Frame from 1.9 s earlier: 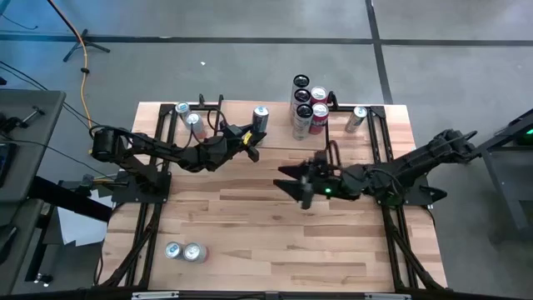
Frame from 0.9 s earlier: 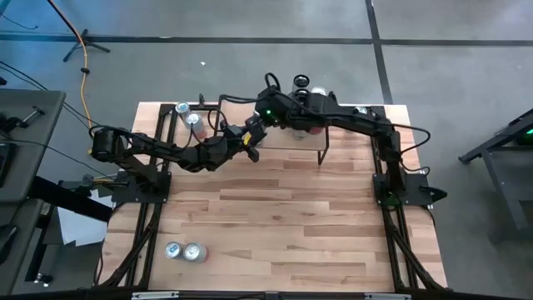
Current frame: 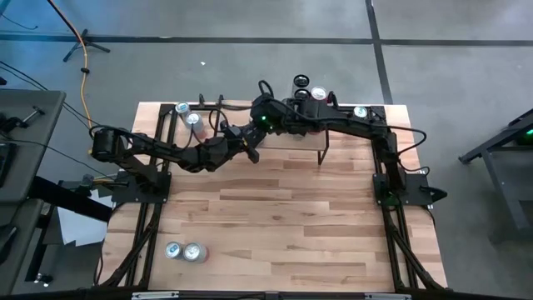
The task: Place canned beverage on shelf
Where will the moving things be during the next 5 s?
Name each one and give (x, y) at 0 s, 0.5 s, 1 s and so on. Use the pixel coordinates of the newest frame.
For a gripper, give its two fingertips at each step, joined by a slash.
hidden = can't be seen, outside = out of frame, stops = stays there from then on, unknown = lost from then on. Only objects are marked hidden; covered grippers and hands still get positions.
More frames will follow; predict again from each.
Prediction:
robot's left gripper: (254, 126)/(262, 133) (255, 126)/(262, 134) (253, 126)/(262, 137) (252, 125)/(263, 138) (237, 133)/(247, 146) (223, 162)/(226, 180) (221, 164)/(223, 183) (221, 164)/(223, 183) (222, 164)/(224, 184) (228, 146)/(242, 159) (250, 138)/(265, 147)
robot's right gripper: (255, 121)/(255, 121) (253, 124)/(253, 124) (253, 122)/(253, 122) (253, 121)/(253, 121) (254, 119)/(254, 119) (254, 118)/(254, 118) (261, 123)/(261, 123) (307, 166)/(307, 166) (318, 203)/(318, 203) (315, 197)/(315, 197) (311, 185)/(311, 185)

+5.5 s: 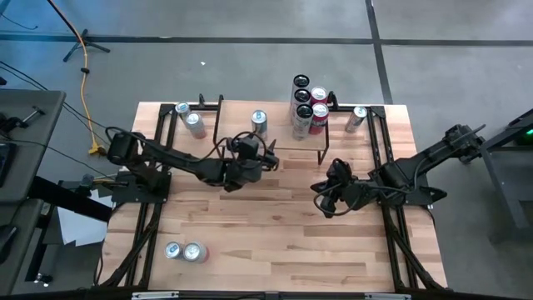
slim blue and silver can: (259, 126) (263, 126) (267, 126) stops
robot's left gripper: (256, 131)/(273, 138) (252, 120)/(270, 125) (256, 119)/(269, 123) (267, 120)/(274, 126) (277, 125)/(281, 132) (276, 122)/(279, 130) (274, 124)/(278, 134) (272, 122)/(279, 136) (264, 109)/(273, 125) (253, 105)/(256, 120) (217, 107)/(219, 121)
robot's right gripper: (311, 187)/(311, 187) (311, 187)/(311, 187) (311, 187)/(311, 187) (311, 188)/(311, 188) (311, 188)/(311, 188) (311, 186)/(311, 186) (311, 186)/(311, 186) (311, 186)/(311, 186) (311, 186)/(311, 186) (302, 184)/(302, 184) (275, 166)/(275, 166)

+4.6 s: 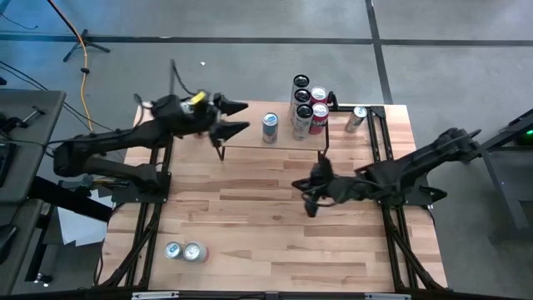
slim blue and silver can: (270, 128) (270, 128) (270, 128) (270, 128) (273, 125) (277, 119) (277, 117) (277, 117) (277, 117) (277, 116) (279, 110)
robot's left gripper: (249, 107)/(248, 123) (210, 106)/(213, 114) (211, 123)/(211, 123) (211, 130)/(211, 130) (211, 130)/(211, 130) (211, 130)/(211, 130) (211, 130)/(211, 130) (211, 130)/(211, 130) (213, 130)/(213, 130) (217, 132)/(217, 132) (219, 133)/(219, 133)
robot's right gripper: (293, 183)/(293, 183) (278, 159)/(278, 159) (257, 157)/(257, 157) (260, 144)/(260, 144) (266, 132)/(266, 132) (268, 123)/(268, 123) (252, 143)/(252, 143) (269, 144)/(269, 144) (270, 142)/(270, 142) (272, 133)/(272, 133) (275, 125)/(275, 125)

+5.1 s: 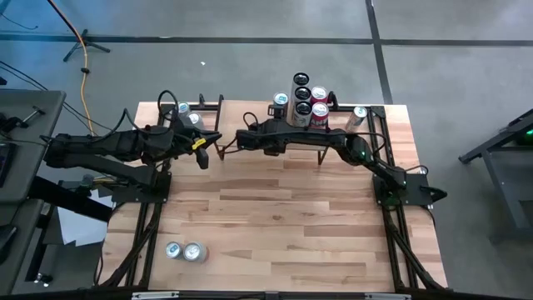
slim blue and silver can: (280, 108) (281, 103) (282, 102) (283, 101) stops
robot's left gripper: (219, 133)/(219, 133) (220, 134)/(220, 134) (220, 134)/(220, 134) (220, 134)/(220, 134) (220, 134)/(220, 134) (220, 133)/(220, 133) (219, 133)/(219, 133) (219, 132)/(219, 132) (249, 119)/(249, 119) (278, 115)/(278, 115) (283, 109)/(283, 109)
robot's right gripper: (276, 124)/(276, 124) (278, 119)/(278, 119) (277, 121)/(277, 121) (277, 117)/(277, 117) (280, 110)/(280, 110) (278, 110)/(278, 110) (259, 99)/(259, 99) (291, 103)/(291, 103) (328, 110)/(328, 110) (336, 121)/(336, 121) (333, 119)/(333, 119)

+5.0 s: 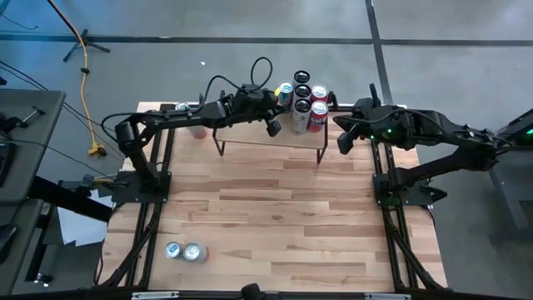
robot's left gripper: (283, 109)/(283, 109) (282, 102)/(282, 102) (283, 98)/(283, 98) (283, 96)/(283, 96) (282, 94)/(282, 94) (266, 100)/(266, 100) (207, 108)/(207, 108) (206, 126)/(206, 126) (211, 126)/(211, 126) (215, 132)/(215, 132) (217, 139)/(217, 139)

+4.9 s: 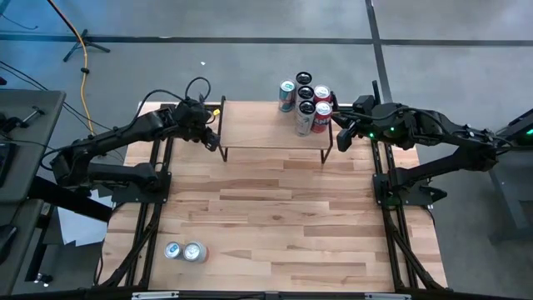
robot's left gripper: (216, 137)/(216, 137) (214, 131)/(214, 131) (215, 118)/(215, 118) (224, 134)/(224, 134) (221, 129)/(221, 129) (221, 128)/(221, 128) stops
robot's right gripper: (331, 116)/(331, 116) (331, 116)/(331, 116) (331, 116)/(331, 116) (324, 129)/(324, 129) (318, 124)/(318, 124) (317, 122)/(322, 111) (319, 108)/(334, 94) (351, 75)/(373, 80) (355, 97)/(378, 99) (353, 100)/(374, 105) (360, 97)/(377, 109)

